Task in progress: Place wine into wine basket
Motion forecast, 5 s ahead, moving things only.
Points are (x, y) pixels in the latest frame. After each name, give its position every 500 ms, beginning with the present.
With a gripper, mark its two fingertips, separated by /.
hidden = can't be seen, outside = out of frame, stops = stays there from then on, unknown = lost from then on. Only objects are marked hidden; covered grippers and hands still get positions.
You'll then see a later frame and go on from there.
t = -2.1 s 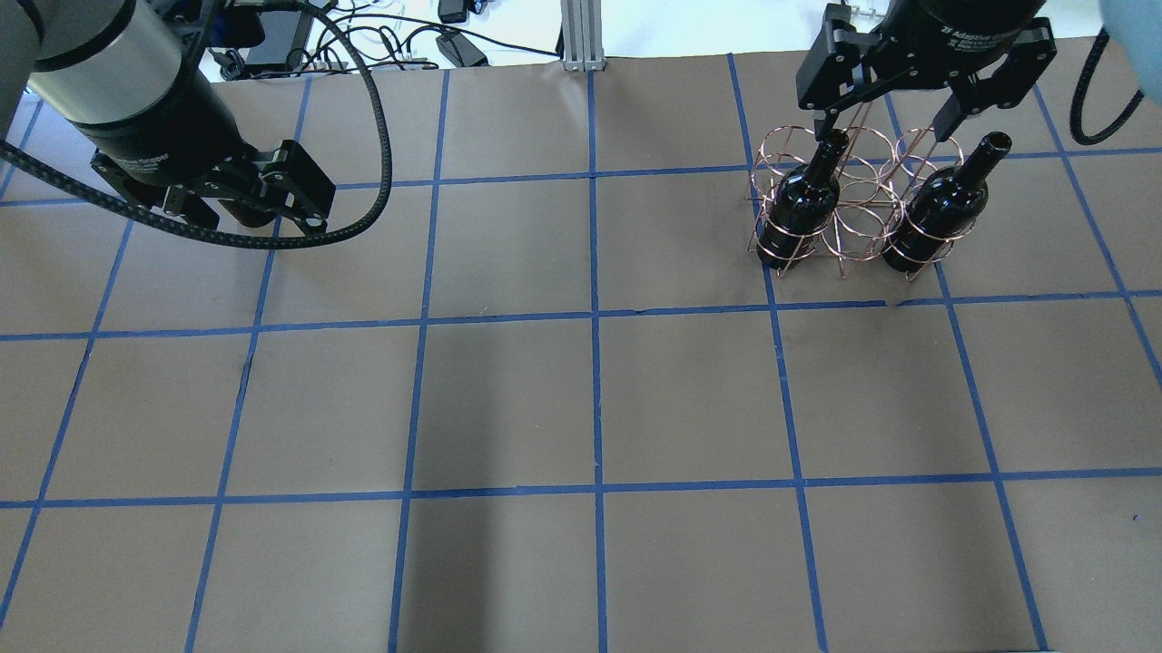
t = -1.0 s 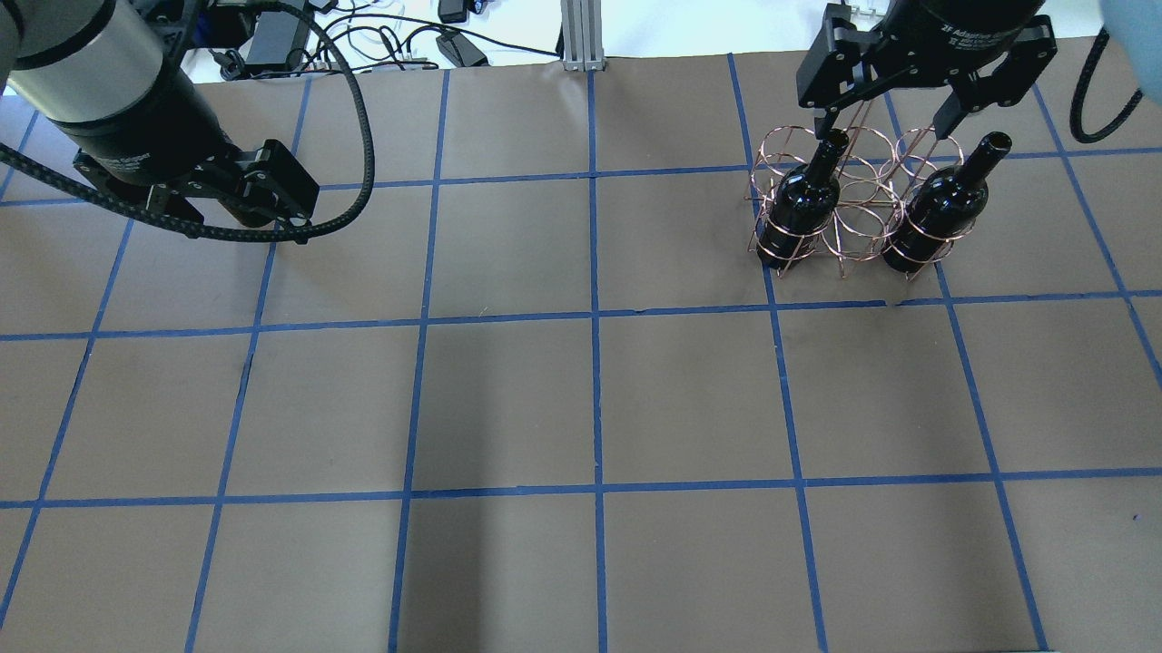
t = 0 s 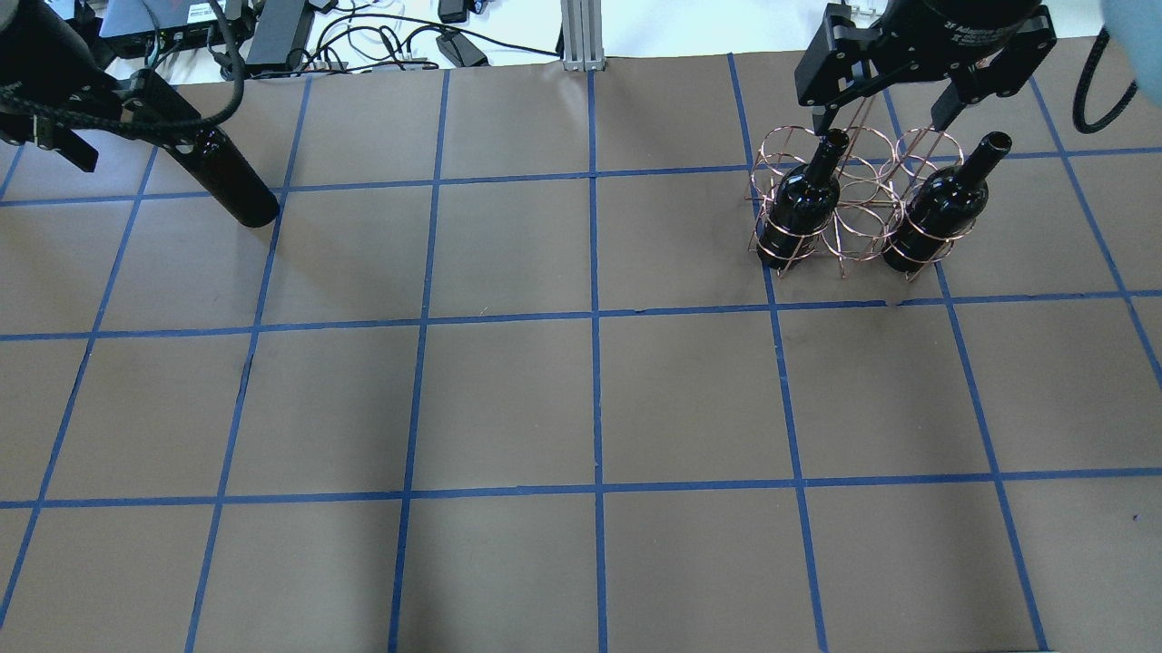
dark wine bottle: (220, 167) (220, 167) (220, 167) (220, 167) (220, 167) (220, 167) (220, 167) (220, 167) (240, 153) (335, 169) (448, 217)
robot's left gripper: (98, 164)/(194, 163) (74, 121)/(159, 120) (86, 97)/(160, 95) (114, 105)/(181, 103) (129, 107)/(193, 105) (143, 113)/(202, 112) (155, 121)/(202, 120) (170, 122)/(191, 122) (184, 107)/(207, 106) (291, 112)/(316, 109) (420, 170)/(447, 168)

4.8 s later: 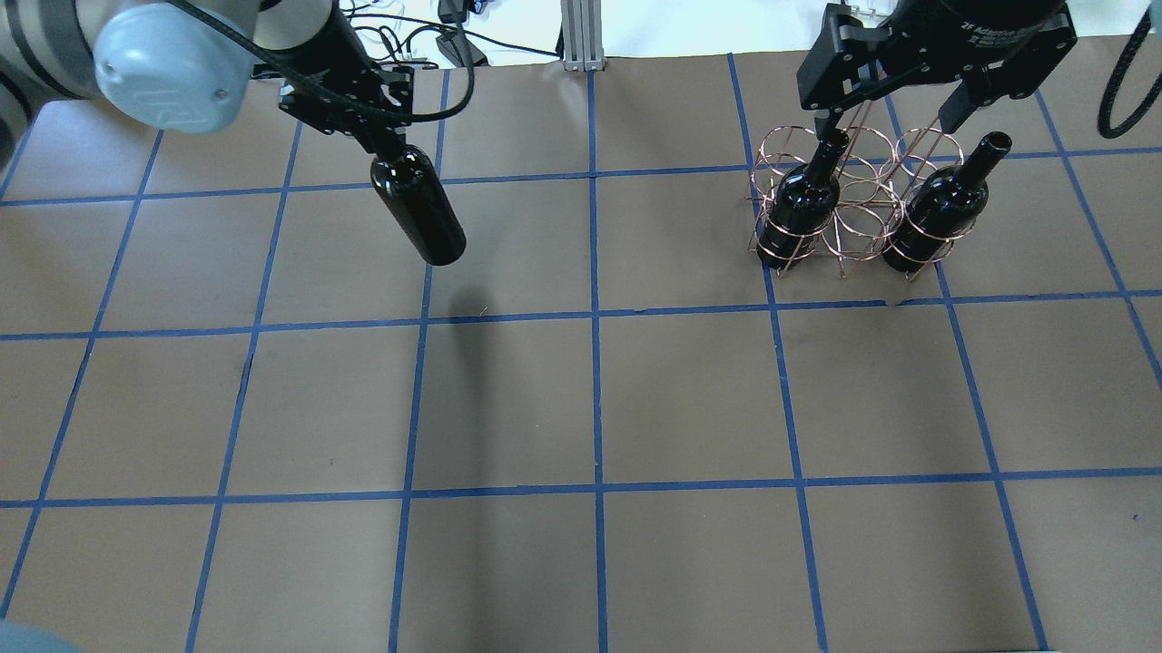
dark wine bottle: (412, 196) (493, 242) (531, 261) (540, 277) (546, 292) (551, 304) stops
robot's left gripper: (372, 146)/(398, 143) (465, 195)/(493, 193) (503, 221)/(530, 221) (521, 236)/(549, 238) (528, 259)/(555, 261) (531, 264)/(558, 266) (535, 260)/(562, 263) (529, 259)/(575, 263) (518, 257)/(599, 258) (493, 206)/(581, 198) (378, 149)/(465, 135)
robot's right gripper: (825, 128)/(939, 124) (827, 129)/(941, 125) (828, 136)/(943, 131) (826, 137)/(940, 132) (825, 137)/(940, 133) (825, 137)/(940, 133) (825, 137)/(940, 133) (824, 141)/(938, 136) (825, 147)/(938, 141) (816, 150)/(925, 145) (762, 127)/(862, 124)

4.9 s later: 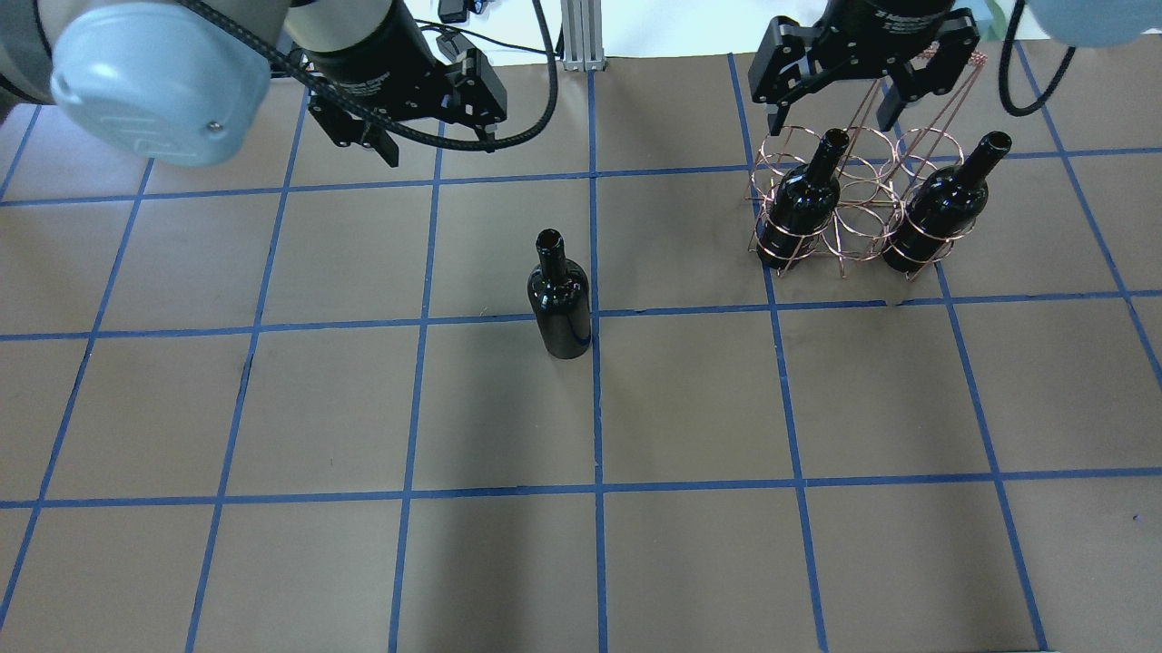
dark wine bottle: (559, 301) (559, 301) (559, 301) (559, 301) (559, 301) (559, 301) (577, 279) (719, 240) (872, 205) (910, 162) (908, 150)
robot's left gripper: (397, 157)/(484, 143) (259, 118)/(343, 107) (201, 122)/(284, 109) (203, 129)/(285, 118) (207, 137)/(287, 126) (184, 144)/(266, 137) (188, 144)/(269, 137) (169, 151)/(249, 141) (163, 155)/(244, 144) (169, 148)/(252, 137) (225, 156)/(313, 146)
robot's right gripper: (778, 129)/(879, 125) (631, 157)/(722, 157) (538, 213)/(622, 212) (533, 240)/(608, 240) (530, 258)/(594, 259) (547, 264)/(575, 265) (558, 245)/(587, 246) (697, 191)/(729, 192) (899, 146)/(936, 143) (945, 92)/(981, 87) (933, 86)/(966, 81)

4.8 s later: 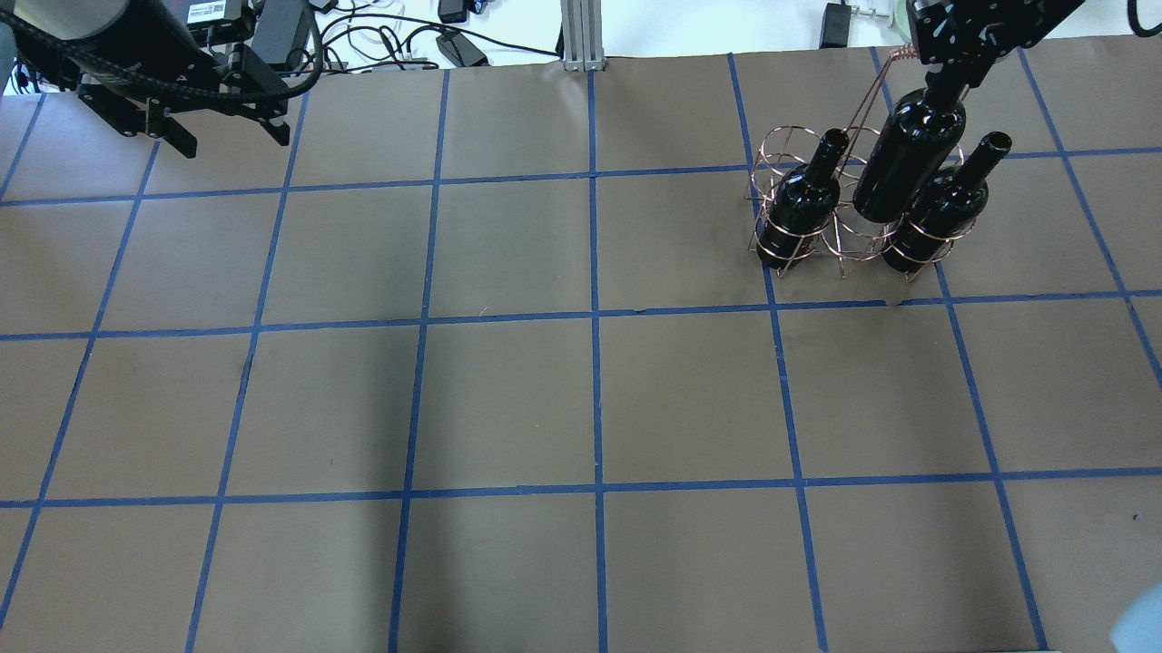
dark wine bottle: (911, 147) (904, 154) (897, 161) (886, 176) (876, 195) (872, 209) stops
robot's left gripper: (196, 150)/(281, 139) (238, 160)/(331, 155) (250, 187)/(344, 185) (257, 202)/(350, 201) stops
robot's right gripper: (939, 86)/(973, 81) (929, 85)/(961, 79) (919, 96)/(951, 91) (912, 111)/(942, 104) (892, 148)/(920, 141) (891, 154)/(921, 147) (901, 134)/(989, 112) (918, 137)/(1024, 119) (849, 143)/(958, 139) (839, 149)/(948, 146) (839, 149)/(947, 147)

